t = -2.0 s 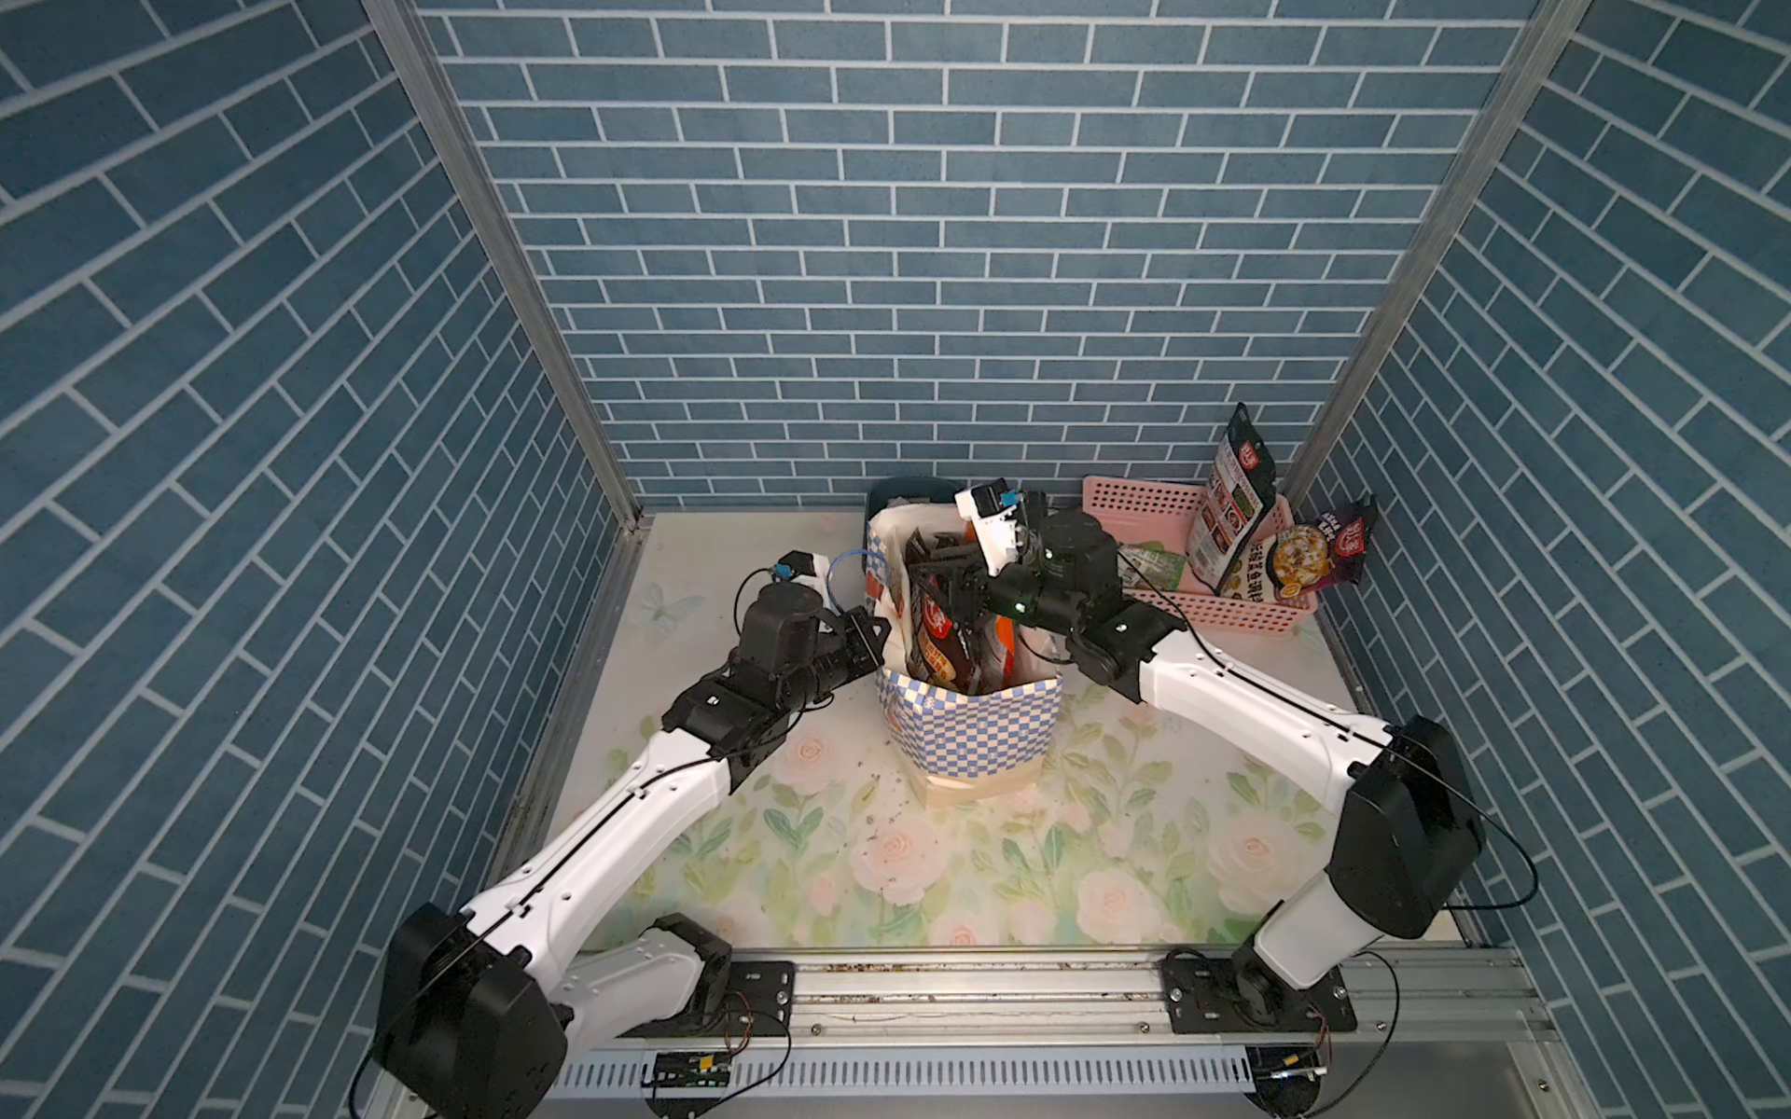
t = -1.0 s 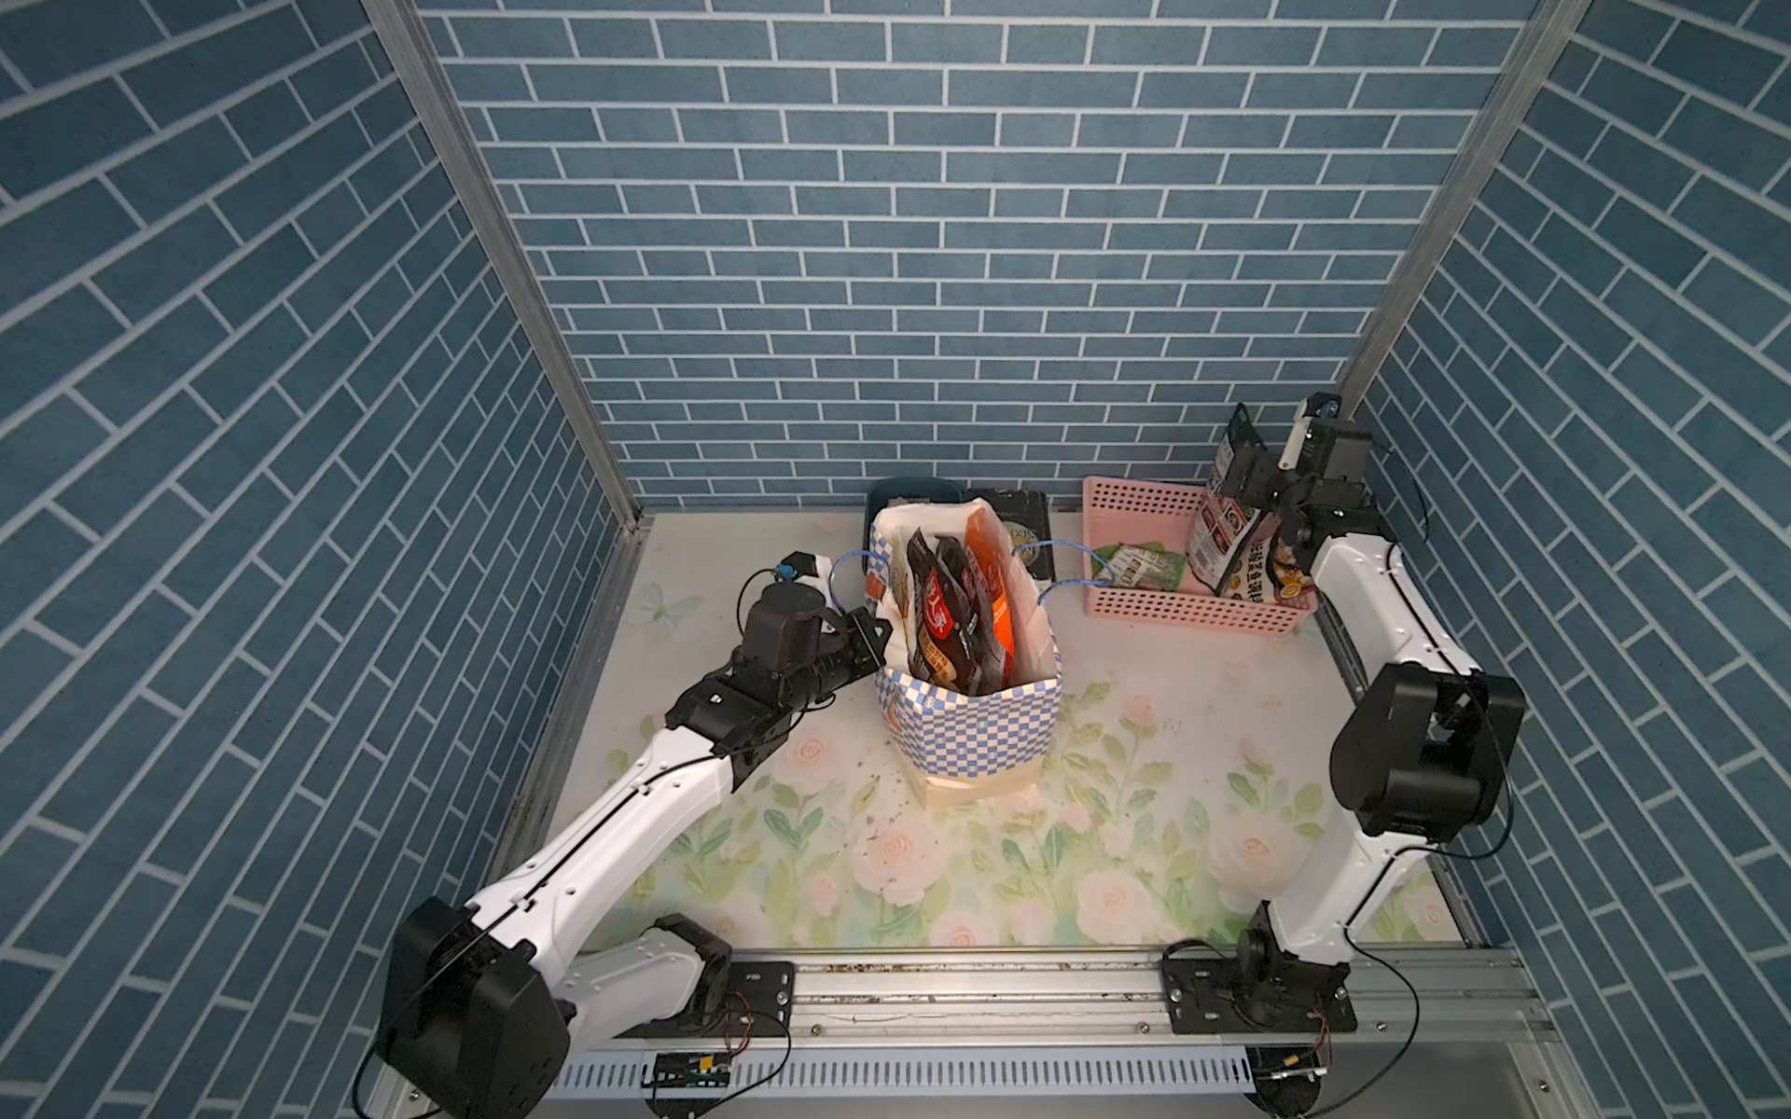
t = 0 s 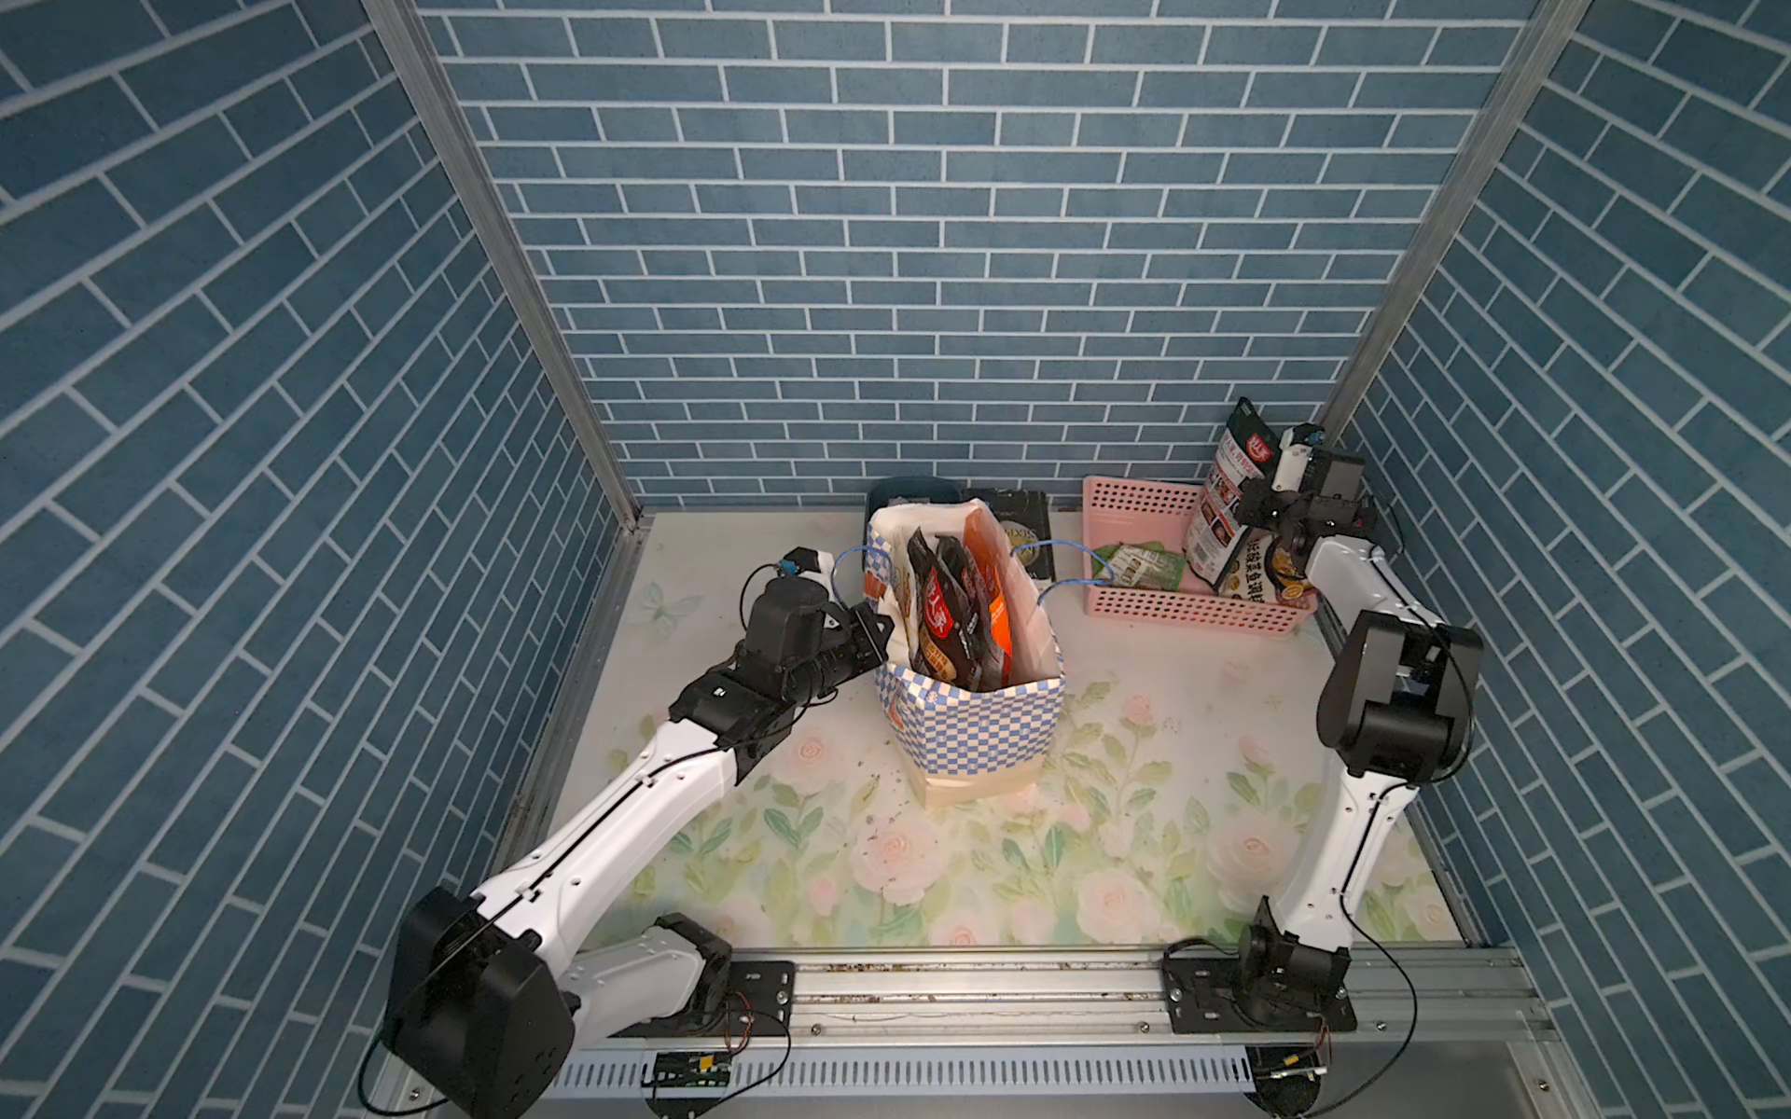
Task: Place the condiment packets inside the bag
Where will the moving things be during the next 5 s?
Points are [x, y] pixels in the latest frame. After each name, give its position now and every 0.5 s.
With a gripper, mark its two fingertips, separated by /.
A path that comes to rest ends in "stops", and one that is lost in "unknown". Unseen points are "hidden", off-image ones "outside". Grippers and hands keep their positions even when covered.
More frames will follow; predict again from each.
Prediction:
large dark green packet: [1234, 495] [1246, 403] [1089, 373] [969, 432] [928, 478] [904, 509] [919, 520] [933, 525] [937, 523] [937, 535] [967, 530]
robot's right gripper: [1249, 488]/[1251, 489] [1244, 371]/[1247, 371] [1080, 362]/[1082, 361] [942, 425]/[943, 423] [887, 482]/[887, 481] [908, 496]/[909, 495] [937, 500]/[938, 499] [962, 504]/[964, 502] [963, 508]/[964, 506] [978, 512]/[980, 510] [991, 522]/[993, 521]

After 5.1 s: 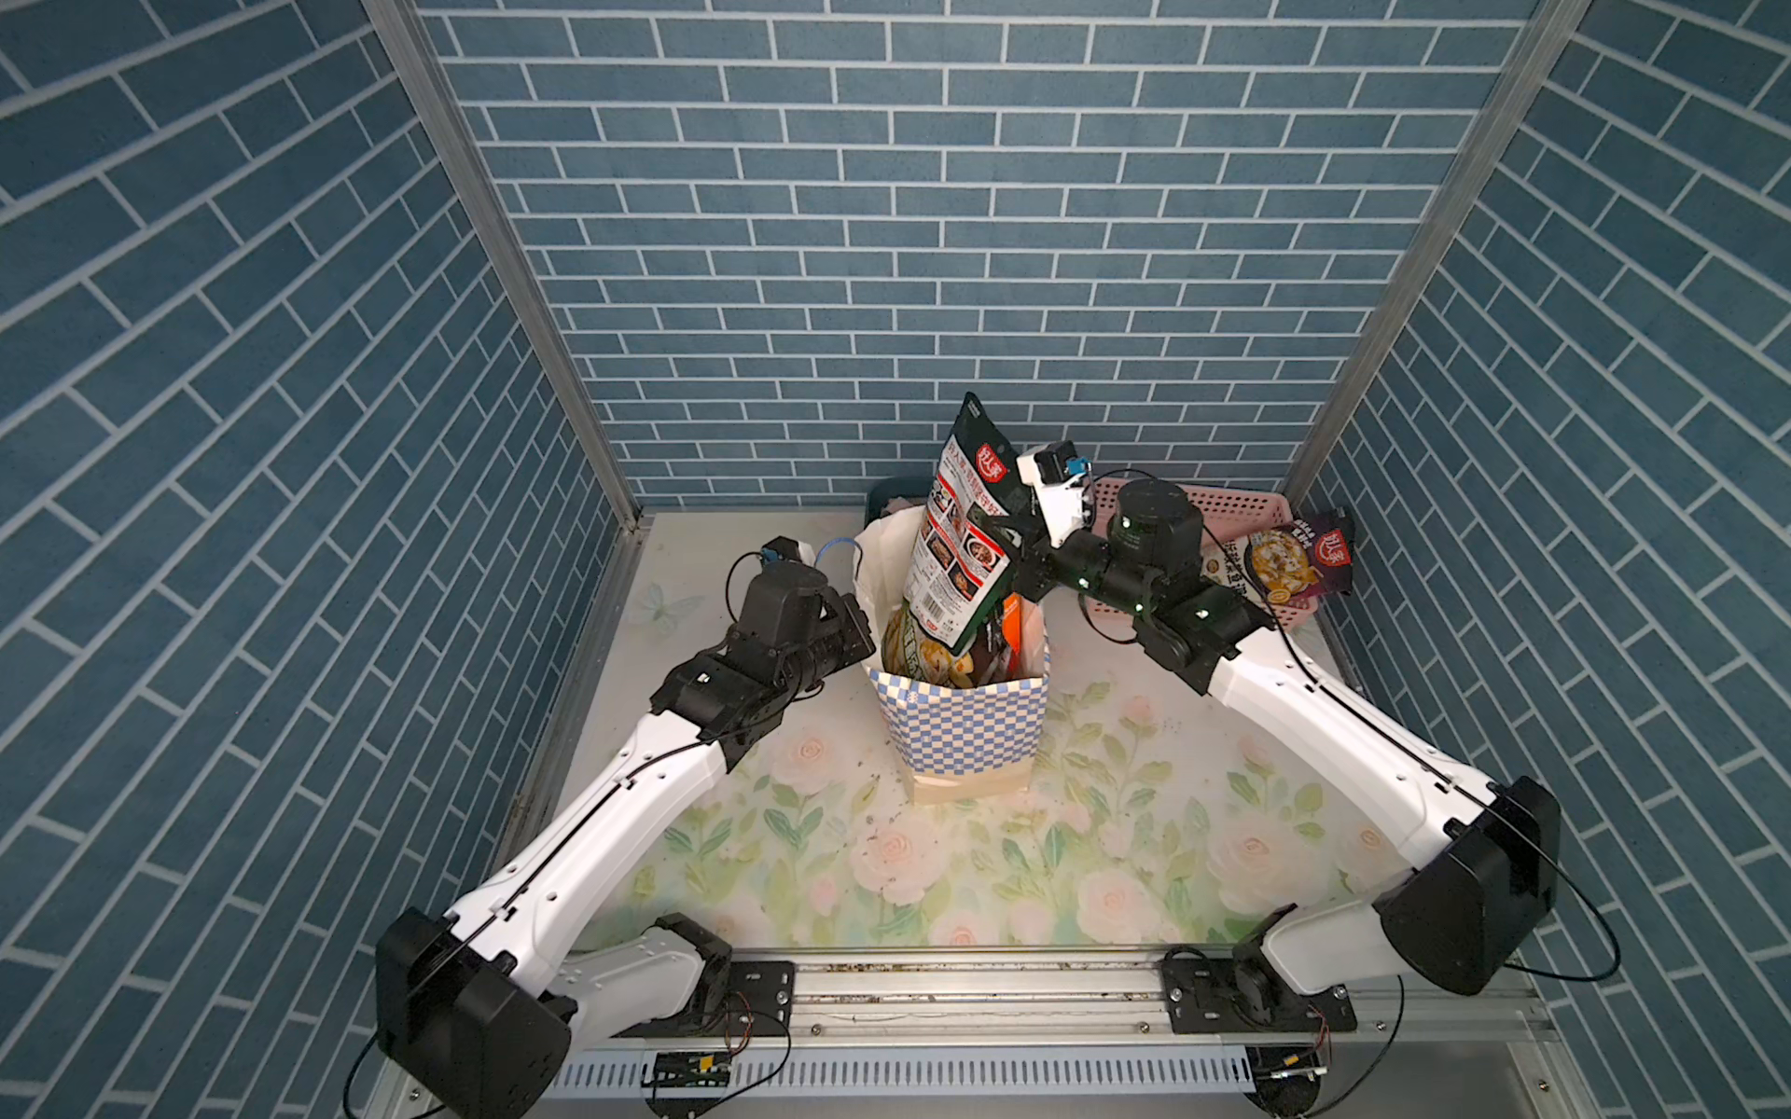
large dark green packet: [971, 529] [911, 552] [906, 588] [916, 575] [904, 583] [901, 585] [902, 583] [904, 580] [905, 592] [907, 615] [907, 624]
robot's left gripper: [862, 618]/[864, 617] [867, 617]/[869, 615] [870, 615]/[872, 614] [891, 600]/[893, 600] [881, 608]/[883, 607] [878, 610]/[880, 609] [878, 610]/[881, 609] [825, 590]/[885, 589] [776, 497]/[840, 479] [904, 551]/[933, 535] [909, 571]/[926, 561]
robot's right gripper: [982, 521]/[984, 520] [904, 560]/[906, 558] [879, 590]/[922, 549] [915, 553]/[961, 508] [880, 572]/[932, 542] [874, 560]/[894, 556] [865, 546]/[901, 555] [873, 545]/[904, 557] [880, 580]/[915, 564] [880, 604]/[917, 564] [880, 616]/[915, 567]

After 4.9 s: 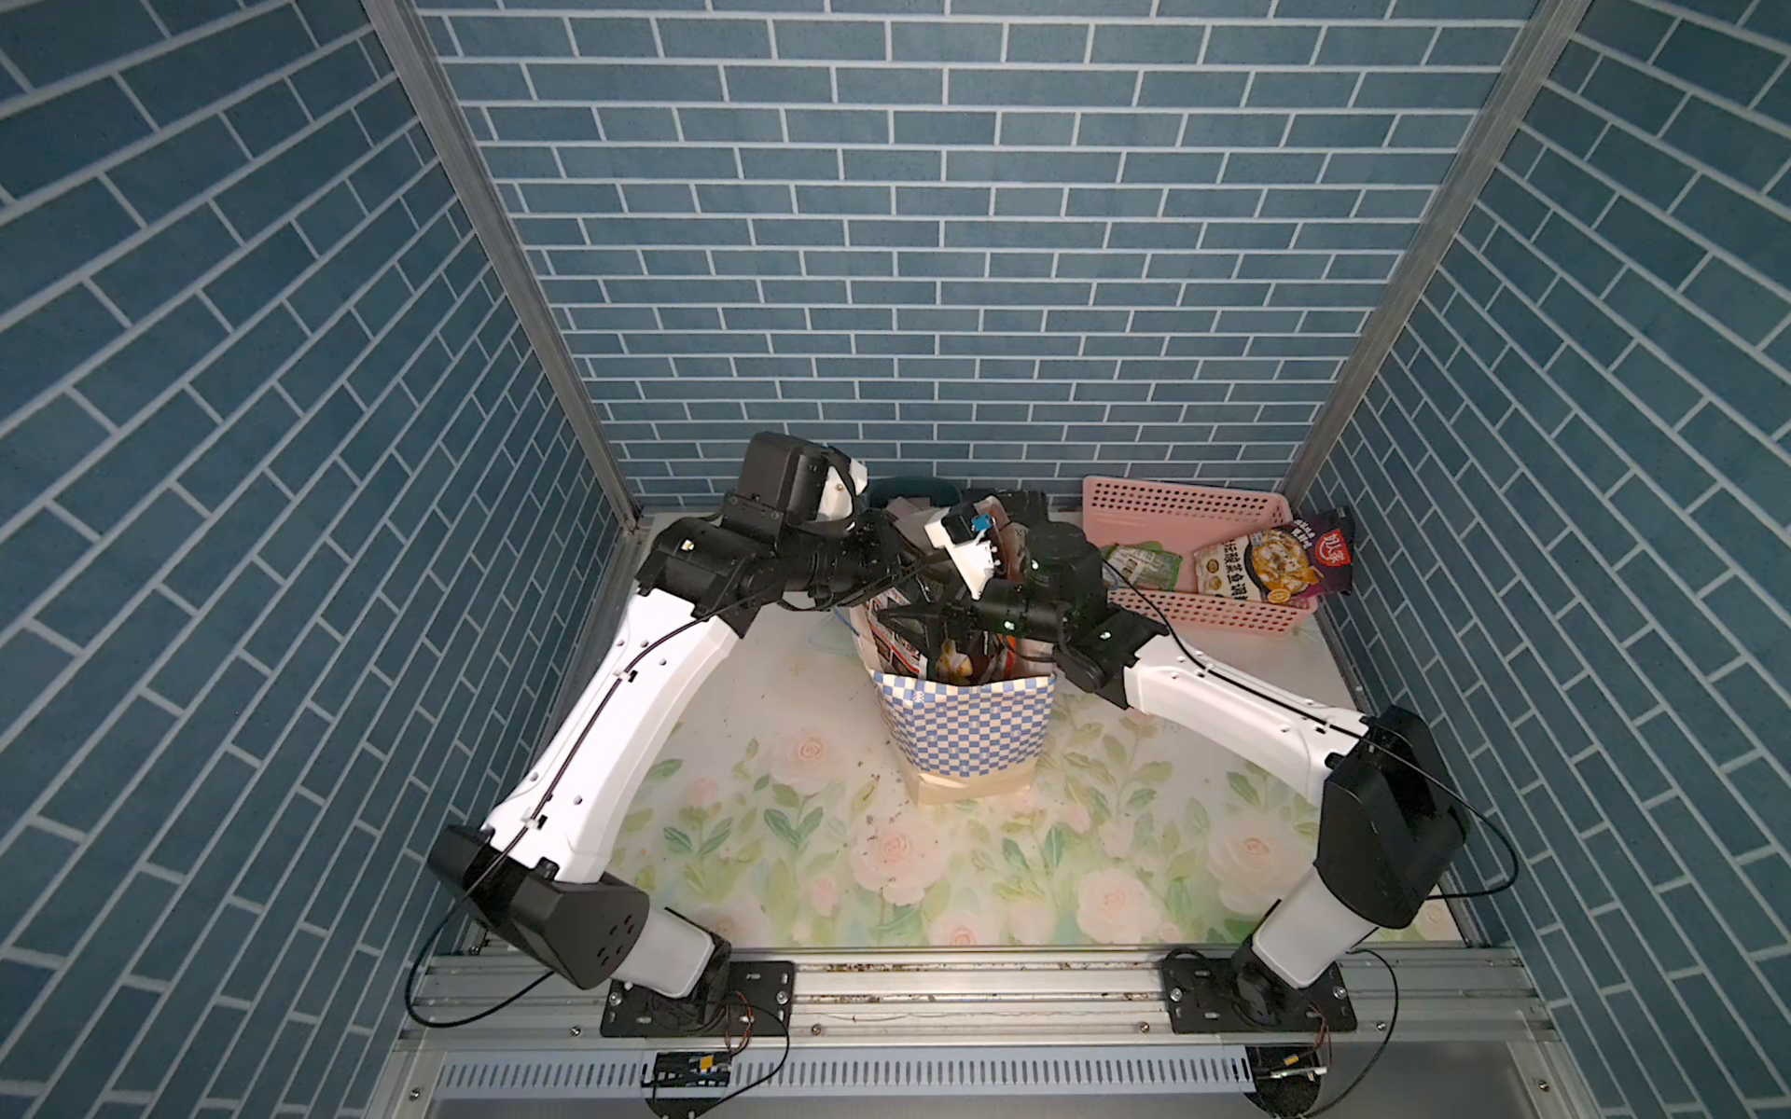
robot's left gripper: [907, 570]/[926, 560] [920, 572]/[922, 571] [917, 587]/[919, 586] [899, 561]/[901, 560] [913, 574]/[918, 573] [870, 536]/[910, 530] [790, 577]/[839, 565] [810, 568]/[846, 565] [823, 555]/[825, 555] [837, 559]/[839, 559] [843, 560]/[846, 560]
robot's right gripper: [880, 614]/[915, 566] [876, 626]/[909, 572] [877, 646]/[904, 587] [879, 640]/[905, 581] [934, 558]/[983, 499] [956, 554]/[1010, 511] [891, 573]/[938, 524] [870, 575]/[907, 542] [873, 571]/[883, 563] [881, 576]/[884, 575] [893, 543]/[896, 543]

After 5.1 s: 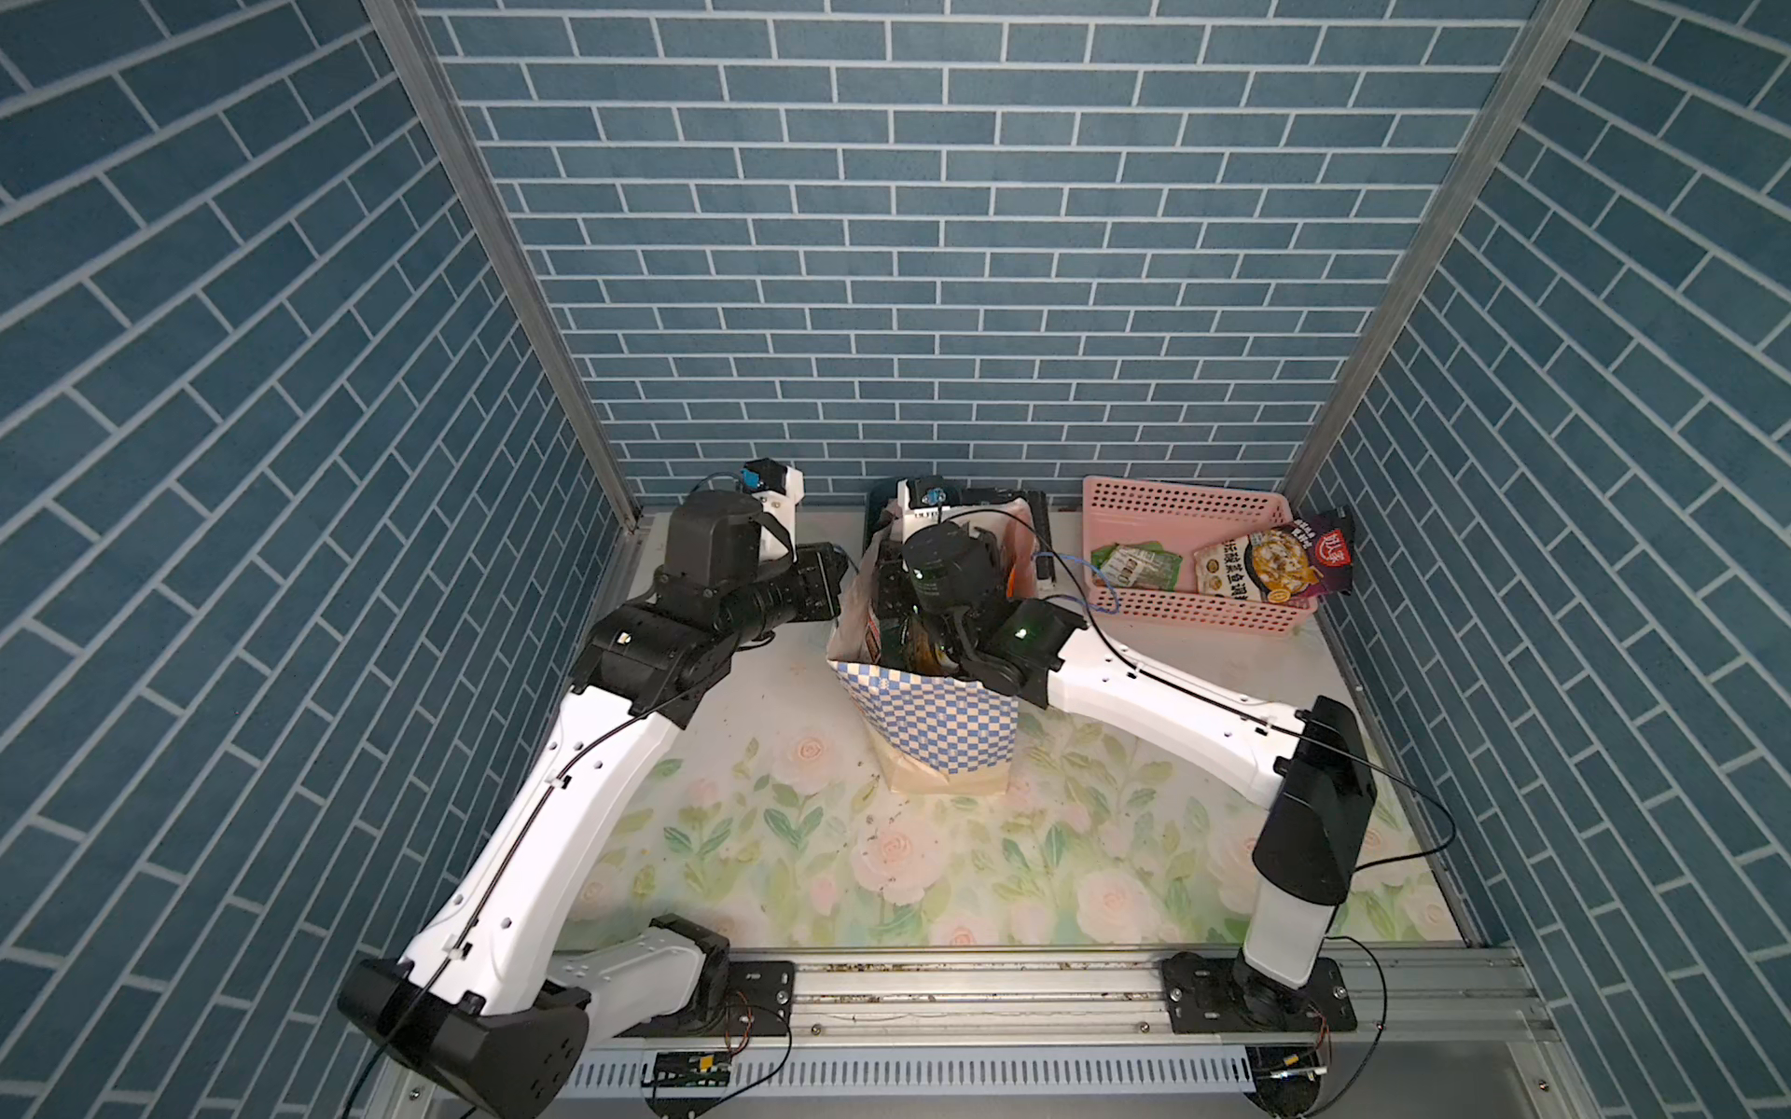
purple and yellow packet: [1276, 562] [1276, 562] [1276, 562] [1276, 562] [1276, 562] [1276, 557] [1290, 529] [1174, 424] [1061, 455] [994, 581] [935, 605]
robot's right gripper: [888, 545]/[890, 545] [882, 561]/[926, 553] [1073, 441]/[1144, 441] [1288, 537]/[1356, 572] [1322, 555]/[1366, 600] [1313, 563]/[1323, 580] [1295, 508]/[1297, 509] [1204, 423]/[1206, 422] [1147, 428]/[1149, 425] [1015, 497]/[1016, 493] [984, 559]/[985, 557]

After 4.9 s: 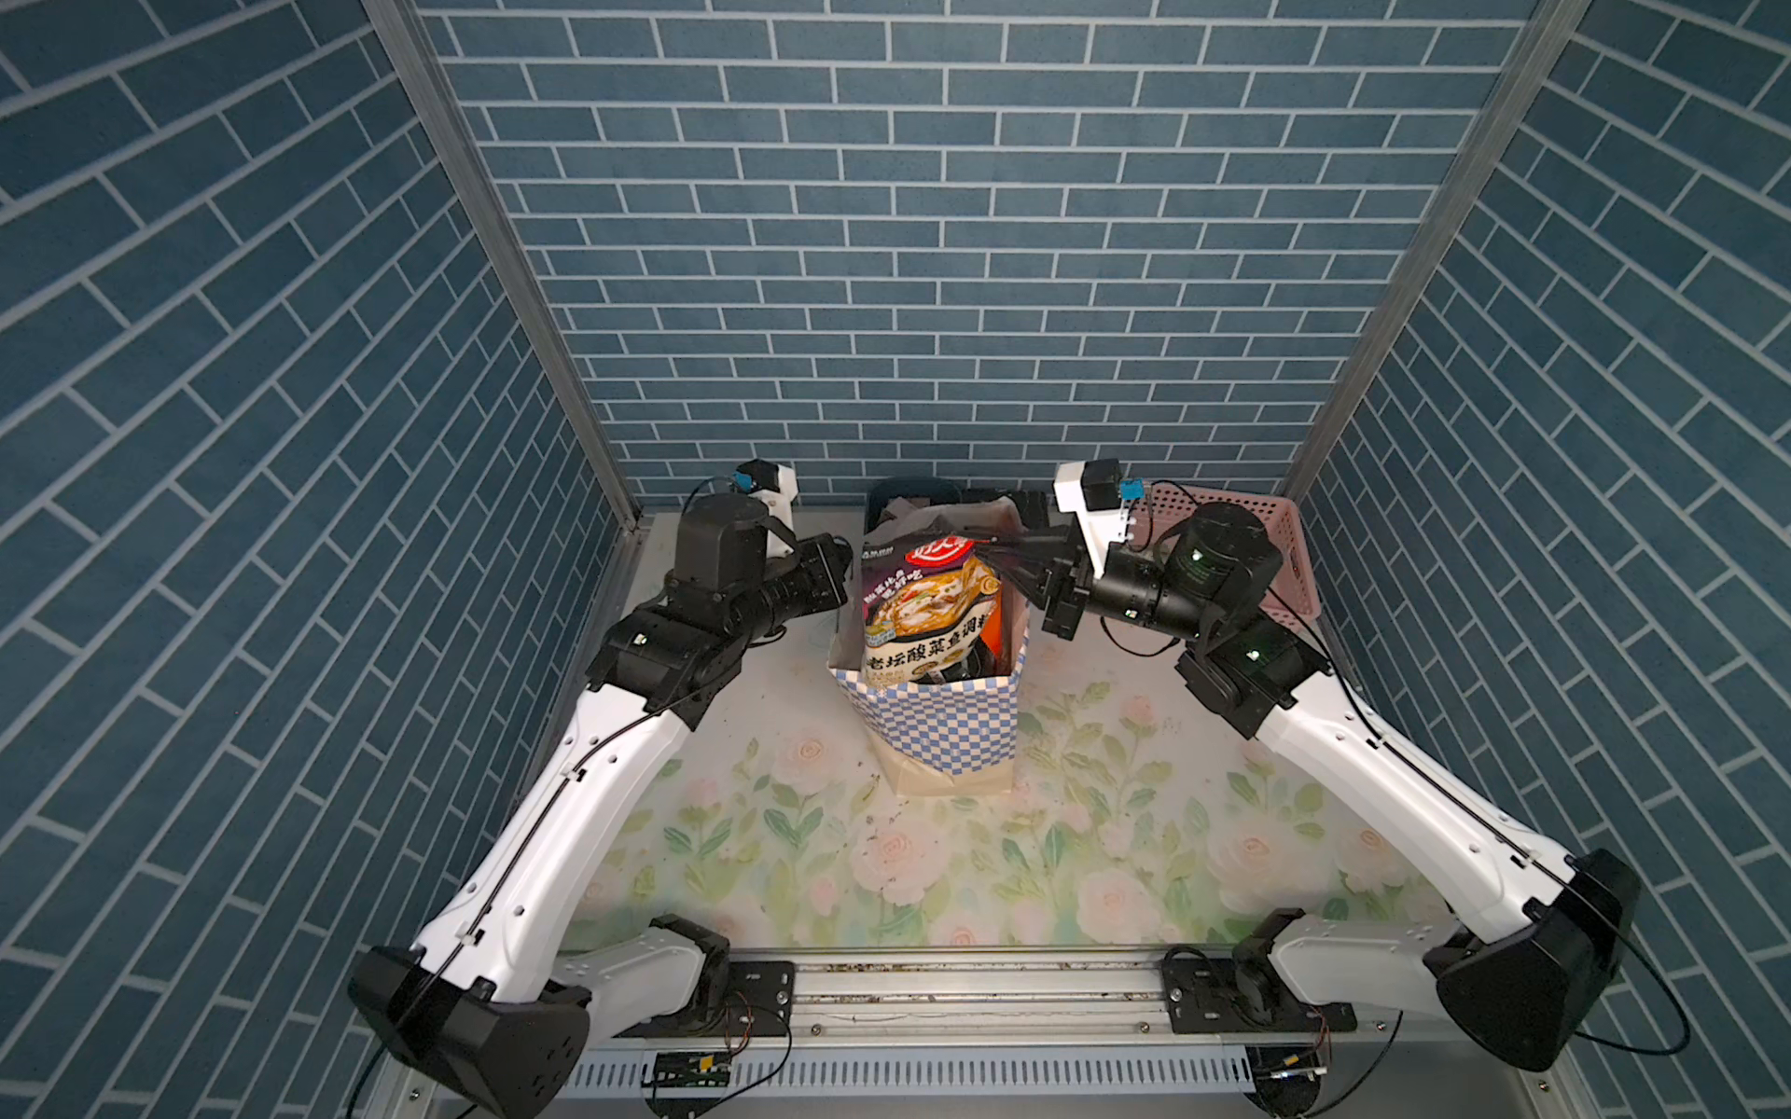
purple and yellow packet: [932, 607] [949, 596] [951, 620] [937, 663] hidden hidden hidden hidden hidden hidden hidden
small green and orange packet: hidden hidden hidden hidden hidden [1136, 565] [1136, 565] [1135, 583] [1132, 638] [1130, 671] [1130, 671]
small green packet: hidden hidden hidden hidden hidden [1136, 571] [1136, 571] [1135, 589] [1130, 642] [1128, 674] [1128, 674]
pink plastic basket: [1198, 557] [1198, 557] [1198, 557] [1198, 557] [1198, 557] [1198, 557] [1198, 556] [1196, 570] [1190, 618] [1187, 646] [1187, 646]
robot's right gripper: [980, 546]/[981, 543] [1002, 555]/[1003, 553] [982, 602]/[983, 600] [972, 642]/[977, 615] [1071, 512]/[1108, 492] [1150, 546]/[1202, 557] [1133, 535]/[1176, 546] [1130, 563]/[1149, 568] [1152, 666]/[1153, 667] [1135, 632]/[1162, 636] [1091, 663]/[1141, 666]

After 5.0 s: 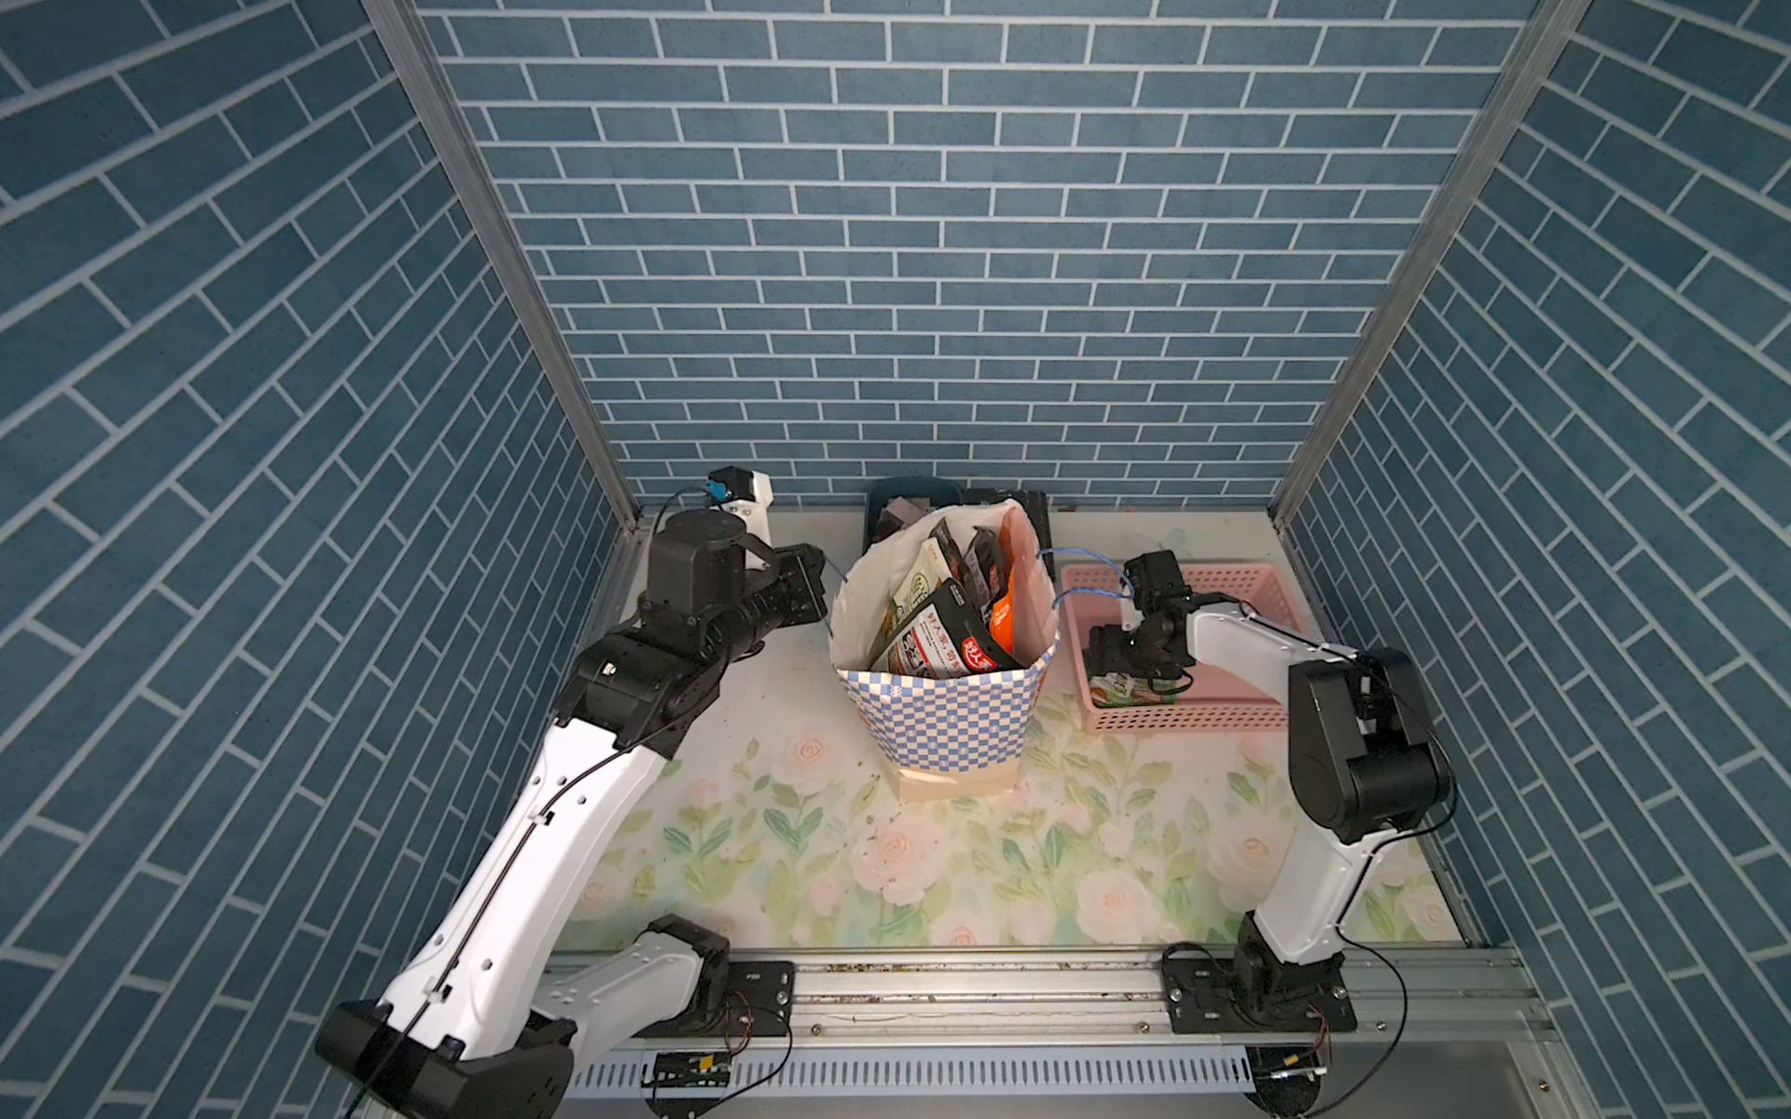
small green and orange packet: [1130, 671] [1133, 666] [1159, 580] [1053, 570] [928, 581] [881, 628] [876, 661] stops
small green packet: [1128, 674] [1125, 671] [1125, 671] hidden hidden [1125, 671] [1125, 671] [1125, 671] [1120, 669] [1130, 638] [1156, 593]
robot's right gripper: [1091, 663]/[1141, 666] [1127, 657]/[1131, 657] [1156, 559]/[1160, 559] [980, 521]/[981, 518] [911, 558]/[912, 558] [932, 543]/[950, 543] [1130, 533]/[1178, 548] [1127, 664]/[1182, 679] [1133, 673]/[1153, 679] [1165, 614]/[1167, 615] [1191, 562]/[1193, 562]

